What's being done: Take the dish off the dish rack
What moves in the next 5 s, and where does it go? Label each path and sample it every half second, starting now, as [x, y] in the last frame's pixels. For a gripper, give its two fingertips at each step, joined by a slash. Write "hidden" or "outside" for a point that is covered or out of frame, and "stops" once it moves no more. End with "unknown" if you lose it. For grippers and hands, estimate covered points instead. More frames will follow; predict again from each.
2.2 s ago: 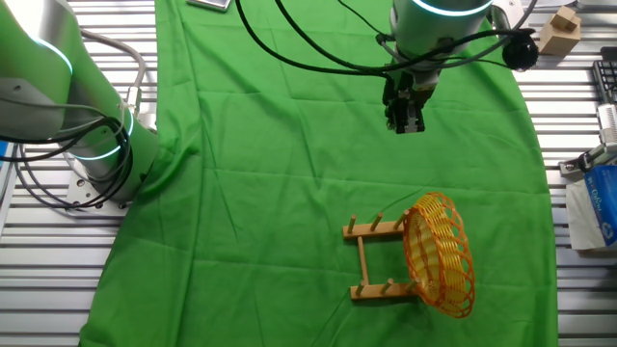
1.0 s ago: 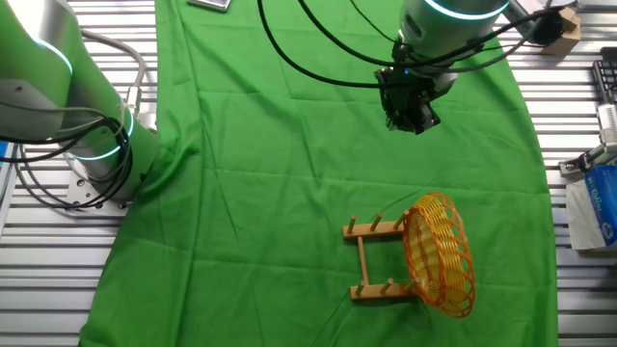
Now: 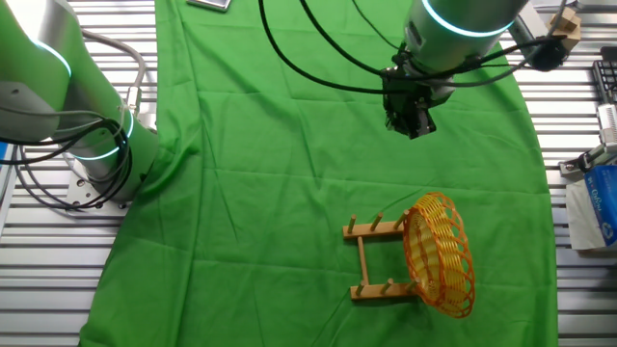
gripper: [393, 125]/[393, 125] [392, 125]/[392, 125] [393, 126]/[393, 126] [393, 126]/[393, 126] [410, 155]/[410, 155] [445, 186]/[445, 186] [451, 191]/[451, 191] stops

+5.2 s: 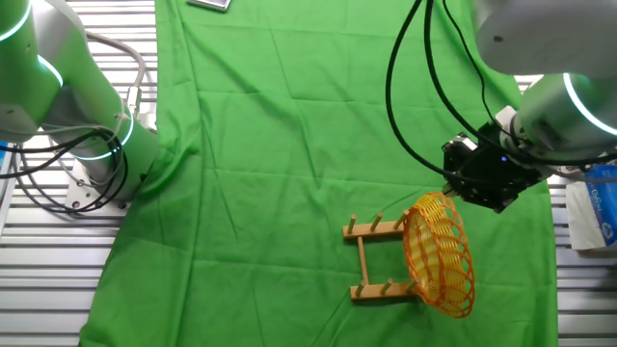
gripper: [448, 193]/[448, 193] [448, 192]/[449, 193] [443, 190]/[452, 199] [440, 205]/[457, 219] [444, 227]/[464, 239] [440, 234]/[469, 245] [446, 233]/[489, 246] [442, 237]/[489, 247] [434, 240]/[480, 249] [426, 241]/[472, 249] [425, 242]/[471, 250]

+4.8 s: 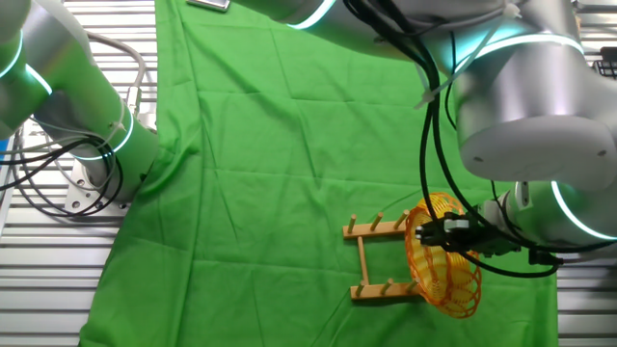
gripper: [426, 242]/[471, 249] [431, 243]/[462, 249] [435, 244]/[457, 249] [435, 244]/[457, 249] [435, 245]/[457, 250] [435, 244]/[457, 250] [436, 243]/[458, 249] [438, 243]/[459, 249] [437, 243]/[459, 249] [440, 244]/[454, 248] [442, 244]/[453, 248]

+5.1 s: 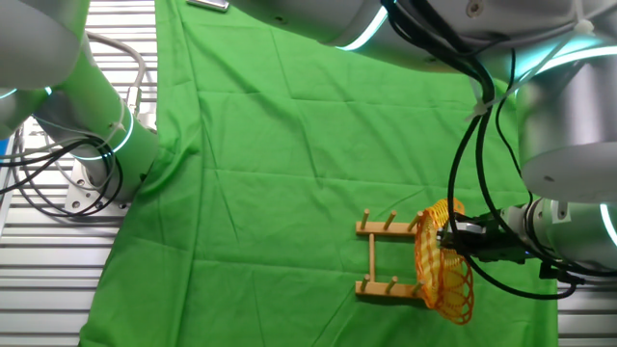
gripper: [442, 244]/[453, 248] [442, 244]/[452, 248] [442, 245]/[453, 249] [442, 245]/[452, 249] [441, 245]/[451, 250] [443, 244]/[453, 249] [442, 241]/[451, 246] [442, 238]/[451, 243] [442, 235]/[451, 240] stops

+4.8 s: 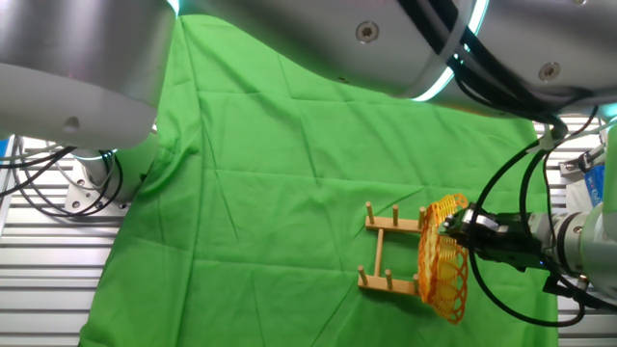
yellow and orange wicker dish: [443, 258] [440, 257] [437, 255] [436, 255] [435, 255] [434, 255] [433, 253] stops
gripper: [443, 231]/[452, 237] [439, 230]/[448, 237] [437, 227]/[446, 234] [438, 226]/[447, 233] [437, 225]/[446, 232] [437, 224]/[446, 231] [438, 224]/[445, 229] [441, 226]/[442, 227] stops

